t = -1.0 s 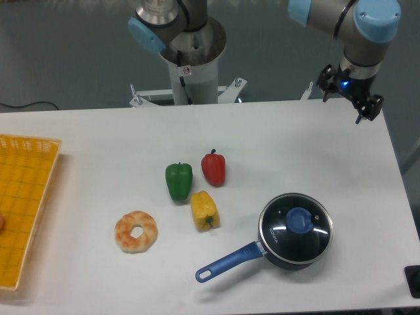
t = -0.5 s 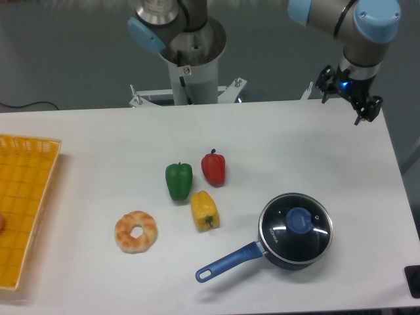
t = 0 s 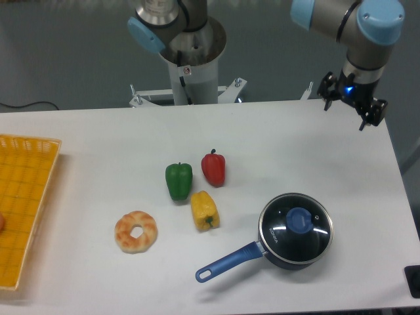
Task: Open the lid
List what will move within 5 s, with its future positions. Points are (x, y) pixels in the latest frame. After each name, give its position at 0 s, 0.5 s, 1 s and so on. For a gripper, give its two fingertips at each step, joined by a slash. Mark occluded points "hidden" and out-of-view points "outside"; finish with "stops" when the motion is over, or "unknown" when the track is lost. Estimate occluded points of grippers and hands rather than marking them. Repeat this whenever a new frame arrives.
gripper: (363, 124)/(330, 106) (341, 174)/(312, 150) (333, 196)/(310, 168) (330, 205)/(315, 173) (325, 212)/(302, 182) (329, 223)/(308, 192) (320, 236)/(302, 203) (313, 237)/(296, 203) (308, 236)/(291, 203) stops

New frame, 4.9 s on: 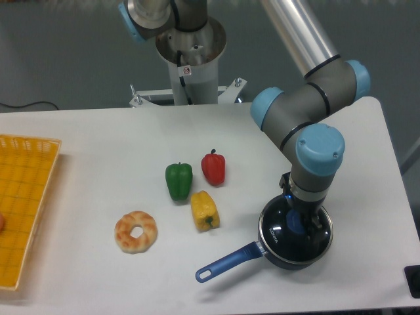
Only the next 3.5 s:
glass lid with blue knob: (296, 228) (296, 228) (296, 228) (295, 227) (294, 226) (294, 225) (294, 222) (296, 215)
gripper: (308, 235)/(289, 203) (307, 236)/(289, 204) (305, 236)/(288, 204) (304, 234)/(289, 207) (302, 231)/(290, 209) (302, 230)/(291, 210) (302, 227)/(291, 208) (304, 219)/(293, 200)

